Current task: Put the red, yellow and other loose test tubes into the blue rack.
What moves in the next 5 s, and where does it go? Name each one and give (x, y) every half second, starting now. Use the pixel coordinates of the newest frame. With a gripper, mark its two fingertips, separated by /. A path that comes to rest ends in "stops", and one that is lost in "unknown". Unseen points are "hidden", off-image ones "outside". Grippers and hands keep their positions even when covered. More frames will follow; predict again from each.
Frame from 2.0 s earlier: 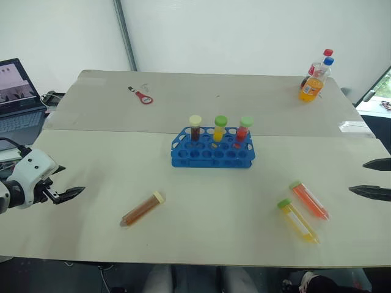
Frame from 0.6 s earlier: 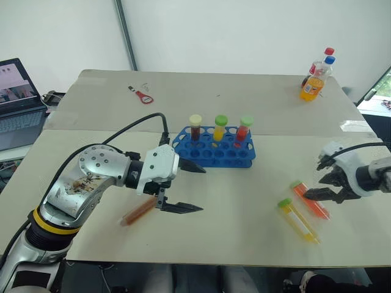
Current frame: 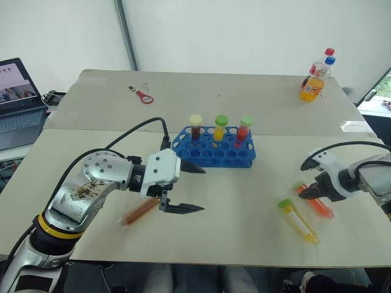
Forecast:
red test tube with green cap: (314, 200) (263, 153) (249, 143) (244, 140) (248, 144) (248, 148) (248, 148) (248, 148) (248, 148) hidden hidden
yellow test tube with green cap: (299, 222) (299, 222) (299, 222) (299, 222) hidden (299, 222) (299, 222) (297, 219) (276, 195) (223, 140) (219, 138)
left gripper: (206, 172)/(205, 209) (186, 148)/(194, 178) (187, 146)/(197, 176) (190, 146)/(200, 175) (194, 145)/(205, 173) (199, 154)/(206, 184) (204, 176)/(205, 210) (206, 179)/(206, 213) (195, 168)/(199, 200) (176, 148)/(187, 175) (179, 150)/(189, 176)
right gripper: (301, 170)/(298, 196) (263, 142)/(251, 147) (252, 131)/(238, 136) (249, 129)/(234, 132) (260, 137)/(241, 140) (284, 153)/(261, 165) (300, 194)/(289, 209) (291, 201)/(284, 220) (273, 181)/(264, 194) (230, 131)/(214, 135) (225, 130)/(210, 131)

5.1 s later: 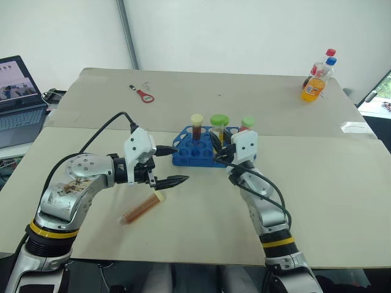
yellow test tube with green cap: (218, 138) (219, 141) (221, 147) (221, 148) (224, 148) (227, 148) stops
brown test tube with cream cap: (142, 209) (142, 209) (142, 209) (142, 209) (143, 208) (144, 207) (143, 202) (156, 176) (191, 137) (210, 129) (211, 136)
left gripper: (179, 150)/(189, 176) (175, 146)/(187, 173) (169, 151)/(180, 177) (144, 187)/(153, 212) (145, 188)/(155, 211) (146, 188)/(156, 209) (147, 188)/(155, 204) (163, 166)/(168, 177) (194, 126)/(201, 136) (211, 116)/(221, 125) (211, 123)/(223, 130)
right gripper: (224, 129)/(210, 131) (226, 132)/(210, 134) (231, 144)/(210, 153) (224, 169)/(210, 193) (224, 183)/(213, 210) (224, 197)/(217, 228) (224, 197)/(218, 230) (233, 186)/(225, 218) (247, 173)/(237, 203) (253, 169)/(241, 198) (256, 170)/(243, 198)

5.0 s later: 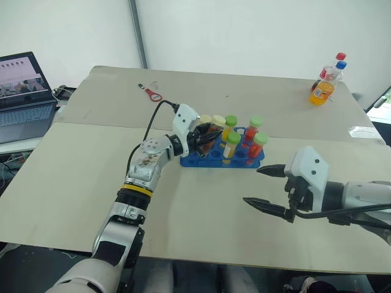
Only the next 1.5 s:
brown test tube with cream cap: (211, 136) (211, 136) (206, 144) (202, 150)
left gripper: (211, 123)/(223, 130) (211, 123)/(224, 128) (199, 134)/(212, 147) (178, 146)/(195, 167)
right gripper: (256, 170)/(243, 198) (263, 164)/(246, 190) (270, 156)/(251, 179) (278, 151)/(258, 173)

